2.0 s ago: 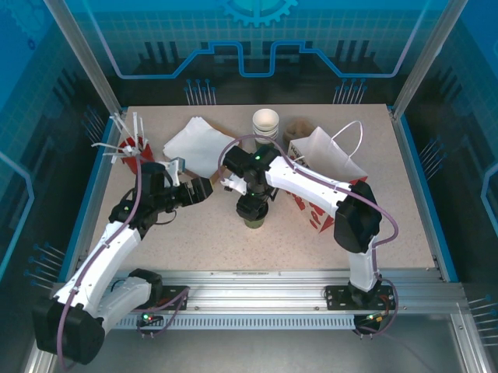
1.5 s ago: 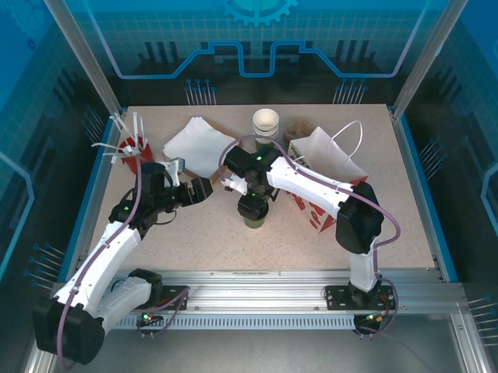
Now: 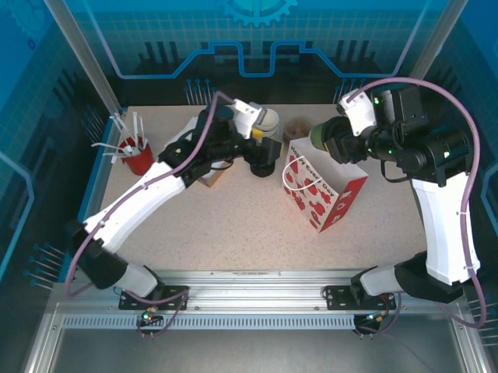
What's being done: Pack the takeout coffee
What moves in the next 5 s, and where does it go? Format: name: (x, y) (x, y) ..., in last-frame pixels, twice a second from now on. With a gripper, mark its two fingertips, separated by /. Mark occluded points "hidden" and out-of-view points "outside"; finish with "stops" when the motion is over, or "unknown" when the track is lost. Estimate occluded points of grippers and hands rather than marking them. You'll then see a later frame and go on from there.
green coffee cup with black lid: (328, 134) (336, 153) (335, 163) (333, 168) (334, 169) (333, 170) (332, 171) (333, 173) (333, 175) (333, 178) (333, 180)
robot's left gripper: (263, 135)/(281, 145) (297, 134)/(309, 144) (303, 138)/(311, 145) (304, 138)/(309, 143) (306, 138)/(308, 140) (307, 138)/(307, 139) (306, 138)/(306, 138) (304, 135)/(305, 135) stops
robot's right gripper: (333, 143)/(353, 132) (338, 158)/(357, 148) (335, 165)/(354, 155) (333, 168)/(350, 159) (333, 167)/(350, 158) (330, 168)/(347, 159) (328, 171)/(343, 161) (328, 173)/(343, 162) (328, 176)/(342, 166) (329, 183)/(344, 173) (329, 185)/(344, 176)

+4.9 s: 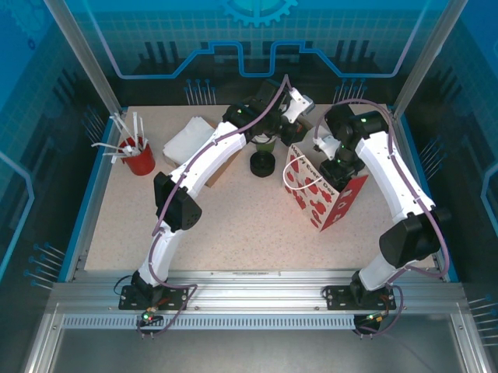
robot's right gripper: (329, 184)/(344, 174) (328, 186)/(343, 177) (326, 188)/(341, 180) (327, 190)/(342, 181) (326, 193)/(340, 184) stops

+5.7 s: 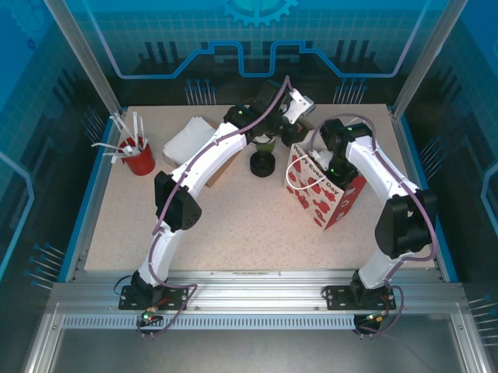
robot's left gripper: (306, 134)/(306, 135) (306, 135)/(306, 135) (306, 135)/(307, 135) (307, 135)/(307, 135) (307, 135)/(307, 135) (307, 135)/(307, 135) (307, 135)/(307, 135) (306, 134)/(308, 136) (301, 130)/(313, 139) (292, 112)/(309, 125) (208, 133)/(228, 135)
robot's right gripper: (324, 195)/(338, 187) (324, 197)/(338, 189) (324, 197)/(338, 190) (323, 196)/(337, 189) (321, 193)/(338, 184) (319, 183)/(338, 173) (320, 175)/(339, 164) (320, 166)/(340, 155) (324, 164)/(347, 151) (312, 155)/(335, 138) (248, 168)/(265, 146)

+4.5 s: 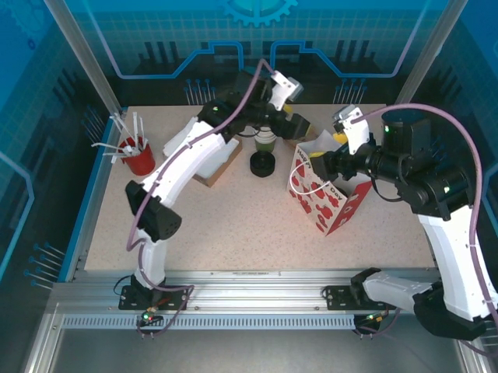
white wrapped straw: (128, 134) (128, 134) hidden hidden hidden hidden hidden (277, 145) (295, 149) (318, 154) hidden
robot's left gripper: (291, 112)/(308, 125) (207, 134)/(227, 135) (153, 137)/(174, 133) (138, 134)/(155, 131) (142, 137)/(151, 135) (146, 138)/(148, 138) (139, 122)/(140, 122) (216, 120)/(217, 120) (290, 136)/(291, 137) (310, 143)/(312, 144) (287, 133)/(296, 138)
robot's right gripper: (312, 155)/(334, 138) (247, 169)/(263, 146) (226, 179)/(241, 157) (225, 180)/(239, 157) (222, 184)/(235, 161) (222, 185)/(235, 163) (226, 182)/(240, 160) (291, 155)/(316, 137) (340, 160)/(371, 146) (332, 163)/(362, 149) (312, 173)/(336, 159)

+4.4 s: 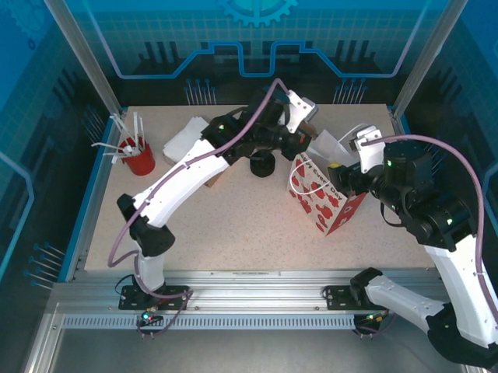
white paper napkin: (200, 147) (200, 147) (200, 147) (200, 147) (200, 147) (201, 147) (202, 148) (201, 147) (201, 146) (201, 142) (203, 132)
robot's left gripper: (309, 141)/(309, 141) (300, 134)/(308, 140) (200, 133)/(216, 131) (195, 149)/(214, 149) (196, 153)/(212, 153) (197, 153)/(208, 153) (198, 153)/(205, 153) (199, 152)/(205, 152) (201, 152)/(202, 152) (199, 142)/(200, 142) (197, 127)/(197, 127)
robot's right gripper: (334, 164)/(364, 150) (319, 172)/(344, 158) (260, 180)/(278, 161) (254, 178)/(272, 158) stops

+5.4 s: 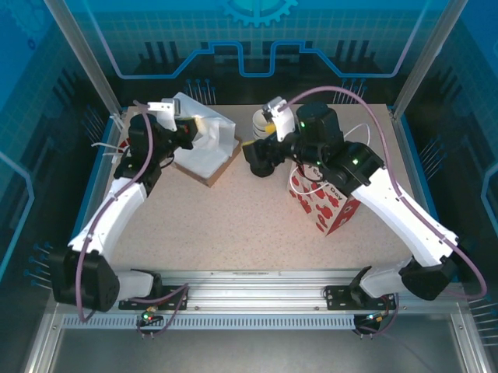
white paper napkin: (206, 128) (218, 136) (225, 139) (226, 137) (226, 135) (267, 135) (317, 135) (338, 138) (339, 143) (340, 148) (342, 146)
robot's left gripper: (195, 120)/(195, 120) (207, 119)/(208, 120) (217, 123)/(217, 124) (217, 123)/(217, 123) (212, 127)/(213, 127) (218, 140)/(227, 145) (229, 145)/(239, 151) (241, 149)/(251, 155) stops
robot's right gripper: (245, 145)/(266, 130) (245, 118)/(265, 117) (233, 130)/(249, 139) (232, 138)/(237, 145) (243, 124)/(243, 124) (269, 114)/(269, 114) (329, 101)/(329, 101) (346, 110)/(347, 110) (339, 112)/(339, 112) (358, 113)/(358, 113) (368, 111)/(369, 111)

